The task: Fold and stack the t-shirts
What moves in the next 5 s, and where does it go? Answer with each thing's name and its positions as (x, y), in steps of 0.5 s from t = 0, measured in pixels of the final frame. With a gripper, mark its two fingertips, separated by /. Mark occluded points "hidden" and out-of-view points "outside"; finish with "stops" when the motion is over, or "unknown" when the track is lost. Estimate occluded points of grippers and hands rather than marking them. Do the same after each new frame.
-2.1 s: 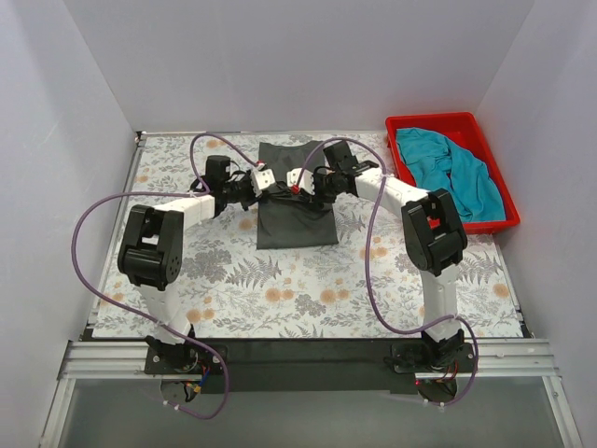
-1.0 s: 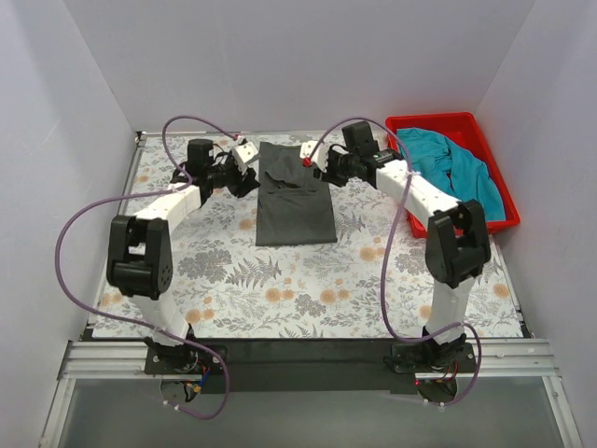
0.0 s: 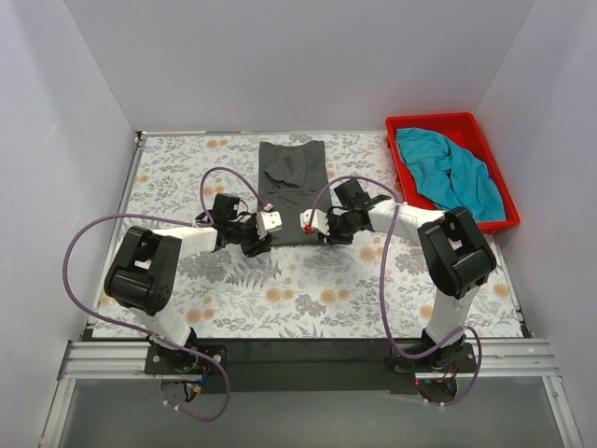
dark grey t-shirt: (295, 194) (294, 191) (293, 184) (297, 248) (299, 253) (300, 250) (303, 268) (298, 255) (298, 255) (300, 249) (303, 244)
robot's left gripper: (268, 238)/(271, 249) (270, 230)/(271, 232) (268, 210)/(269, 212) (267, 254)/(267, 256) (270, 222)/(270, 224) (274, 216)/(275, 217) (271, 242)/(272, 243) (264, 208)/(269, 213) (279, 228)/(284, 228) (273, 225)/(278, 222) (273, 217)/(276, 214)
robot's right gripper: (328, 243)/(328, 239) (329, 232)/(329, 232) (331, 209)/(331, 209) (335, 261)/(335, 261) (336, 235)/(336, 235) (333, 221)/(333, 221) (333, 240)/(333, 240) (335, 216)/(337, 203) (319, 229)/(323, 226) (331, 236)/(334, 236) (327, 220)/(330, 219)

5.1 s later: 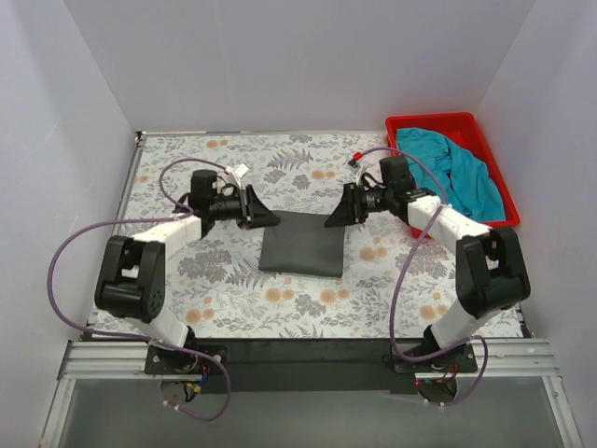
dark grey t-shirt: (303, 244) (301, 244) (295, 240) (294, 240) (268, 223) (200, 188) (177, 176) (174, 177) (174, 177) (175, 176) (177, 166)
robot's left gripper: (278, 223)/(281, 220) (289, 270)/(292, 267) (264, 246)/(271, 241) (282, 244)/(306, 252) (258, 229)/(282, 235) (176, 199)/(200, 200) (158, 185)/(180, 191) (150, 186)/(173, 190) (162, 218)/(185, 217) (164, 203)/(186, 200) (169, 187)/(188, 179)
robot's right gripper: (324, 223)/(327, 222) (317, 274)/(319, 275) (337, 243)/(342, 241) (368, 227)/(383, 220) (373, 231)/(391, 224) (375, 235)/(393, 227) stops

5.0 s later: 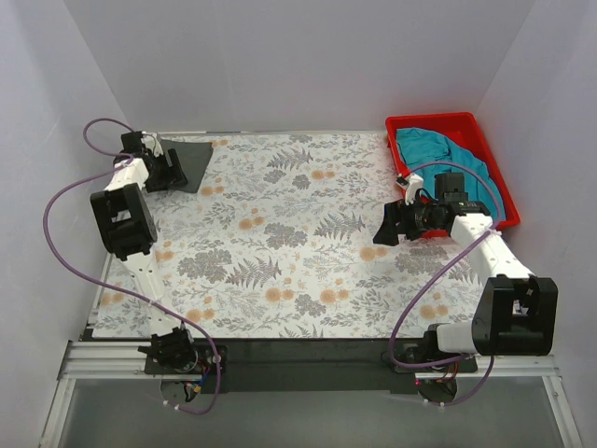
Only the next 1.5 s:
dark grey t-shirt: (177, 167) (179, 154) stops
robot's left gripper: (168, 189)/(188, 182) (174, 177)/(191, 166) (179, 182)/(200, 172) (191, 174)/(220, 175)
robot's right gripper: (374, 239)/(394, 231) (374, 241)/(393, 233) (376, 228)/(396, 220) (393, 213)/(418, 201)

